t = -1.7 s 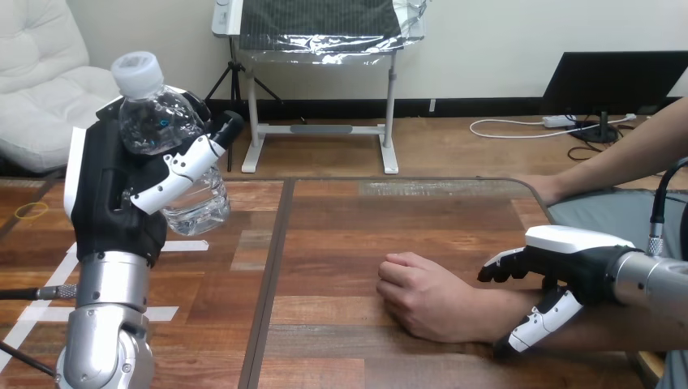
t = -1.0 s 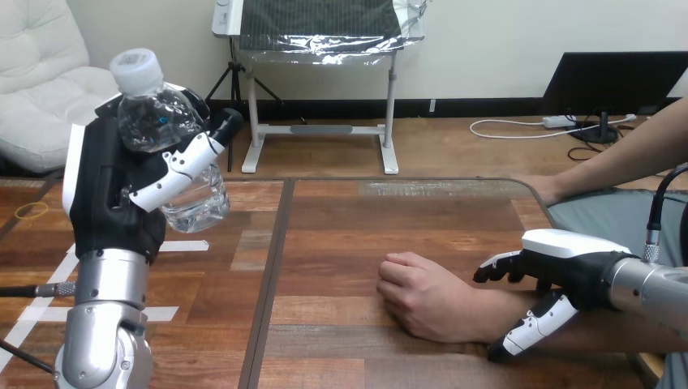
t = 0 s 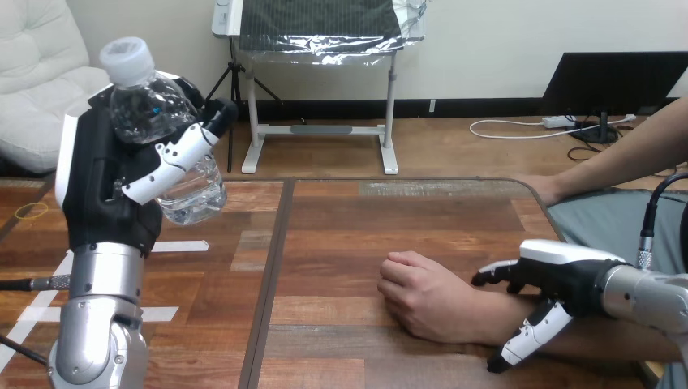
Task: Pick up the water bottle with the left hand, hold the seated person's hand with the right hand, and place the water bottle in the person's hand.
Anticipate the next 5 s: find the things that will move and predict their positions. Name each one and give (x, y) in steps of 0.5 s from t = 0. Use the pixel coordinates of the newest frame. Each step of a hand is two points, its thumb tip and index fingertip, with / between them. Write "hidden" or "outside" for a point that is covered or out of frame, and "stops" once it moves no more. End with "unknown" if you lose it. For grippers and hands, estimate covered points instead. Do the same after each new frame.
clear plastic water bottle: (166, 138) (160, 137) (154, 137) (150, 136) (148, 135) (145, 134) (139, 130) (132, 125) stops
left robot hand: (228, 107)/(200, 101) (220, 105)/(194, 100) (213, 103)/(188, 99) (208, 102)/(183, 99) (206, 101)/(181, 97) (203, 99)/(178, 95) (198, 94)/(172, 91) (192, 88)/(166, 86) stops
right robot hand: (493, 366)/(475, 282) (491, 366)/(477, 280) (488, 366)/(478, 278) (487, 367)/(479, 281) (488, 369)/(481, 291) (493, 366)/(489, 297) (507, 367)/(500, 298) (516, 374)/(505, 300) (519, 378)/(508, 303) (519, 378)/(509, 304) (516, 374)/(508, 301)
human hand on the left: (389, 256)/(391, 272) (387, 258)/(390, 274) (384, 260)/(388, 277) (382, 261)/(387, 279) (381, 262)/(387, 280) (380, 264)/(387, 281) (378, 267)/(384, 283) (377, 269)/(385, 285) (382, 270)/(387, 285) stops

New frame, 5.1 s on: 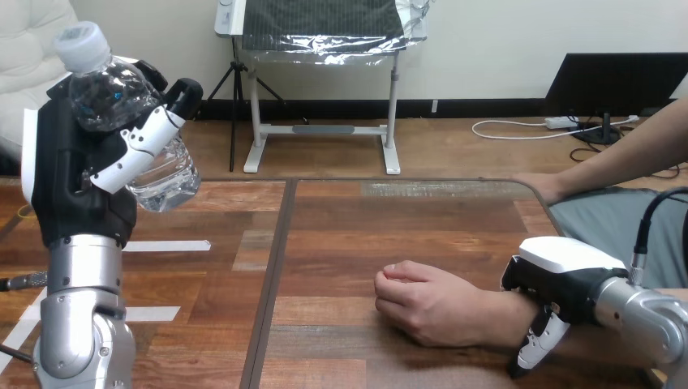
clear plastic water bottle: (130, 124) (130, 124) (130, 124) (131, 122) (138, 121) (162, 122) (184, 126) (186, 127) (187, 129) (192, 135) (202, 140)
left robot hand: (191, 86)/(165, 84) (191, 86)/(165, 84) (190, 86)/(165, 84) (192, 85)/(167, 84) (200, 86)/(173, 84) (228, 93)/(201, 87) (247, 100)/(222, 92) (250, 100)/(224, 92) (250, 103)/(224, 95) (253, 108)/(226, 102) (260, 113)/(235, 108)
right robot hand: (515, 373)/(507, 300) (517, 371)/(511, 299) (518, 370)/(514, 298) (519, 362)/(516, 291) (517, 349)/(516, 278) (513, 337)/(513, 265) (508, 324)/(510, 252) (507, 315)/(508, 242) (506, 309)/(507, 236) (505, 302)/(507, 230) (504, 296)/(506, 224)
human hand on the left: (385, 269)/(386, 283) (389, 268)/(383, 282) (392, 267)/(380, 282) (396, 257)/(380, 274) (397, 239)/(375, 260) (397, 221)/(365, 248) (396, 204)/(352, 240) (395, 195)/(344, 238) (394, 187)/(342, 231) (395, 179)/(342, 222) (393, 174)/(340, 218)

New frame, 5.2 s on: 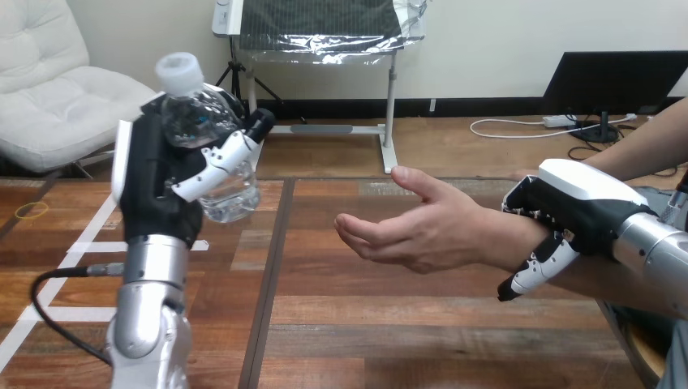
clear plastic water bottle: (209, 142) (237, 145) (264, 146) (284, 145) (307, 145) (330, 145) (348, 144) (358, 144) (363, 145) stops
left robot hand: (265, 116)/(242, 111) (290, 119)/(265, 114) (314, 122)/(291, 115) (332, 120)/(311, 113) (354, 120)/(333, 113) (378, 121)/(358, 113) (400, 124)/(377, 114) (413, 127)/(389, 115) (419, 128)/(395, 116) (421, 130)/(397, 118) (423, 132)/(401, 118)
right robot hand: (503, 294)/(505, 221) (499, 289)/(502, 217) (491, 284)/(495, 212) (481, 280)/(487, 209) (471, 276)/(478, 206) (463, 273)/(471, 203) stops
human hand on the left: (392, 172)/(339, 217) (389, 165)/(333, 215) (382, 165)/(327, 217) (369, 169)/(317, 223) (360, 169)/(312, 225) (358, 167)/(315, 223) (372, 165)/(332, 219) (383, 166)/(343, 217) (389, 168)/(348, 215) stops

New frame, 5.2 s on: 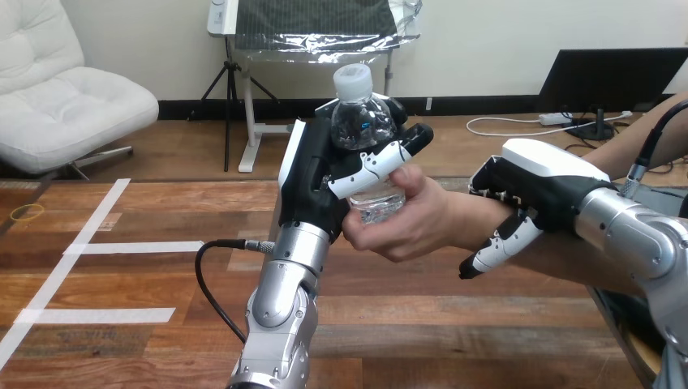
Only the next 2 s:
clear plastic water bottle: (368, 146) (373, 151) (374, 155) stops
left robot hand: (425, 132)/(403, 117) (422, 128)/(411, 104) (398, 127)/(400, 95) (358, 129)/(377, 91) (320, 132)/(356, 89)
right robot hand: (464, 272)/(473, 202) (461, 275)/(473, 206) (451, 265)/(465, 205) (450, 243)/(460, 187) (461, 219)/(470, 159)
human hand on the left: (392, 173)/(350, 216) (396, 179)/(353, 217) (396, 186)/(352, 219) stops

